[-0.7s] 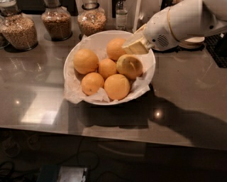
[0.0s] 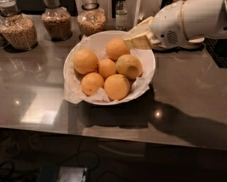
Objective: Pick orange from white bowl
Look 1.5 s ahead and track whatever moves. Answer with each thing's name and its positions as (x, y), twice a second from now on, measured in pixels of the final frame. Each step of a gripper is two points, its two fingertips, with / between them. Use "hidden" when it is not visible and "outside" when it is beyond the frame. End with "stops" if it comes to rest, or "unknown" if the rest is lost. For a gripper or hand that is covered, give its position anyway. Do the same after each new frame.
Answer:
white robot gripper: (124, 40)/(125, 37) (124, 40)/(125, 37) (121, 46)/(127, 33) (118, 51)/(129, 29)

